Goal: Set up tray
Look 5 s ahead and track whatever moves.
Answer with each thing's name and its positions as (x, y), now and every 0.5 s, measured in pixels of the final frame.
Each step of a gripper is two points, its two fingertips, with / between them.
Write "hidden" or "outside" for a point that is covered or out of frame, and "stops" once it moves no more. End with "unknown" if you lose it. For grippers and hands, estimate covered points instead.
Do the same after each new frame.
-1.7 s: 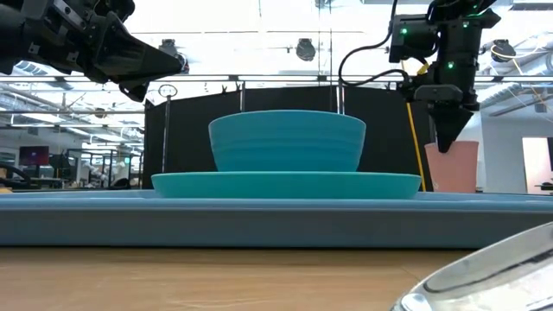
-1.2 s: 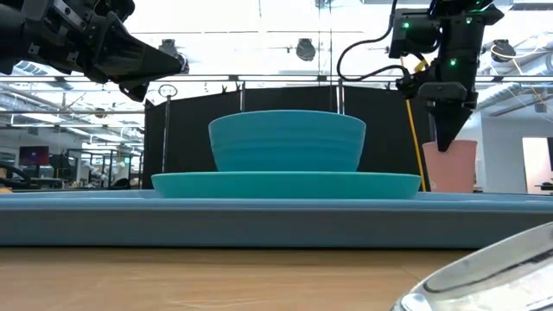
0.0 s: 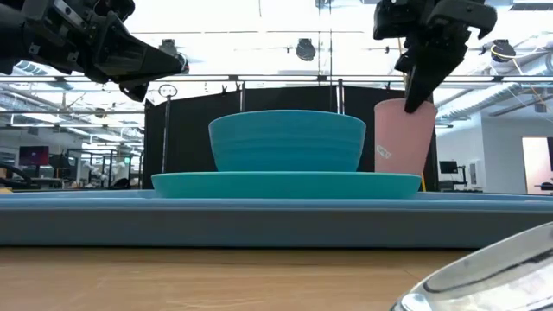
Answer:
pink cup: (404, 143) (404, 152) (404, 162) (402, 162) (402, 167) stops
robot's right gripper: (407, 105)/(407, 105) (412, 107)/(412, 107) (414, 125)/(414, 125) (411, 125)/(411, 125) (409, 131)/(409, 131) (406, 131)/(404, 131) (407, 129)/(399, 129) (402, 115)/(393, 116) (359, 40)/(355, 52) (323, 12)/(319, 27) outside

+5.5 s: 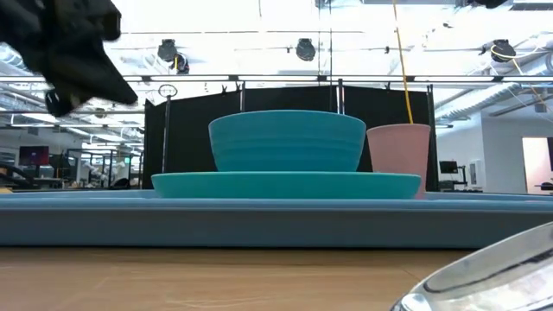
yellow cloth napkin: (3, 193) (3, 193) (3, 193) (3, 193) (3, 193) (5, 193) (9, 191) (12, 190) (19, 178) (34, 165) (58, 158)
robot's left gripper: (134, 95)/(134, 94) (16, 122)/(16, 122) outside outside outside outside outside outside (20, 159)/(20, 159) (68, 139)/(69, 138) (109, 144)/(110, 143)

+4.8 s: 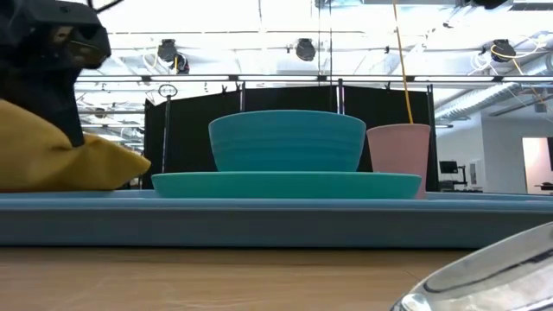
pink cup: (399, 167) (399, 167) (399, 167) (399, 167) (399, 167) (399, 167) (399, 167) (401, 167) (406, 167) (411, 167) (413, 167)
yellow cloth napkin: (48, 159) (73, 157) (71, 175) (73, 192) (73, 192) (73, 192) (73, 192) (74, 191) (76, 190) (79, 190) (85, 189)
blue bowl: (287, 149) (287, 149) (287, 149) (287, 149) (287, 149) (287, 149) (287, 149) (291, 149) (302, 149) (314, 149) (319, 149)
teal plate: (286, 188) (286, 188) (286, 188) (286, 188) (286, 188) (286, 188) (286, 188) (291, 188) (302, 188) (314, 188) (320, 188)
blue-grey tray: (276, 219) (276, 219) (276, 219) (276, 219) (276, 219) (276, 219) (276, 219) (278, 219) (282, 219) (286, 220) (288, 220)
robot's left gripper: (81, 145)/(81, 144) (125, 150)/(126, 150) (146, 179)/(147, 178) (158, 174)/(168, 169) (105, 188)/(110, 182) (95, 189)/(96, 184) (79, 186)/(78, 186) (77, 186)/(77, 186) (77, 227)/(77, 227) (115, 218)/(115, 218) (148, 207)/(148, 207)

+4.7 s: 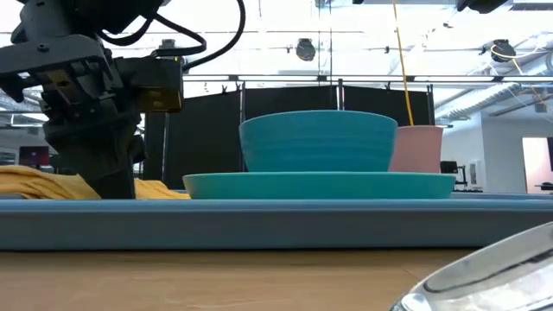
yellow cloth napkin: (79, 189) (88, 188) (93, 187) (93, 187) (93, 187) (93, 187) (93, 187) (93, 187) (93, 187) (96, 188) (112, 194)
robot's left gripper: (130, 213)/(130, 213) (164, 199)/(164, 199) (168, 176)/(168, 176) (142, 173)/(142, 173) (130, 183)/(130, 182) (134, 182)/(133, 182) (134, 182)/(134, 182) (135, 182)/(135, 182) (147, 186)/(147, 185) (154, 213)/(154, 213) (173, 205)/(173, 205)
robot's right gripper: outside outside outside (360, 46)/(360, 46) (428, 105)/(428, 105) (490, 127)/(490, 127) (536, 195)/(536, 195) (527, 204)/(527, 204) (518, 203)/(518, 203) (521, 211)/(521, 211) (519, 212)/(519, 212)

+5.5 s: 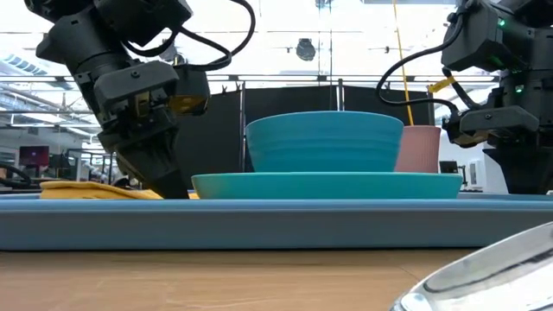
yellow cloth napkin: (119, 197) (107, 192) (107, 193) (113, 196) (124, 200) (115, 200) (111, 199) (109, 197) stops
robot's left gripper: (183, 202)/(183, 201) (170, 200)/(170, 200) (143, 202)/(143, 202) (153, 224)/(153, 224) (145, 225)/(144, 225) (127, 232)/(127, 232) (135, 221)/(133, 218) (170, 146)/(168, 139) (173, 135)/(171, 128) (184, 133)/(183, 127) (202, 104)/(203, 99)
robot's right gripper: (517, 212)/(517, 212) (518, 212)/(518, 212) (517, 212)/(517, 212) (517, 212)/(517, 212) (516, 212)/(516, 212) (516, 212)/(516, 212) (516, 212)/(516, 212) (516, 212)/(516, 212) (513, 209)/(513, 209) (482, 184)/(482, 184) (460, 167)/(460, 167)

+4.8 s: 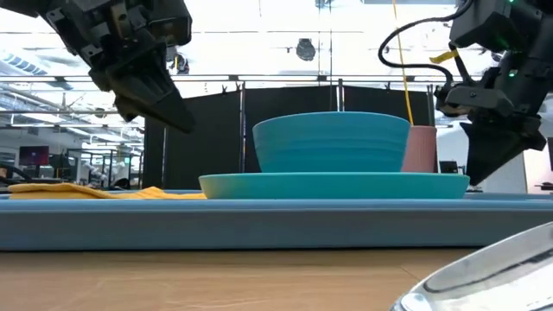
pink cup: (408, 167) (408, 167) (414, 165) (422, 162) (418, 165) stops
robot's left gripper: (191, 125)/(191, 120) (202, 91)/(202, 85) (168, 70)/(165, 61) (138, 14)/(133, 3) outside outside outside outside outside outside outside
robot's right gripper: (467, 173)/(467, 173) (445, 151)/(445, 151) (390, 68)/(390, 68) (343, 14)/(343, 14) outside outside outside (213, 13)/(213, 13) (214, 20)/(214, 20) stops

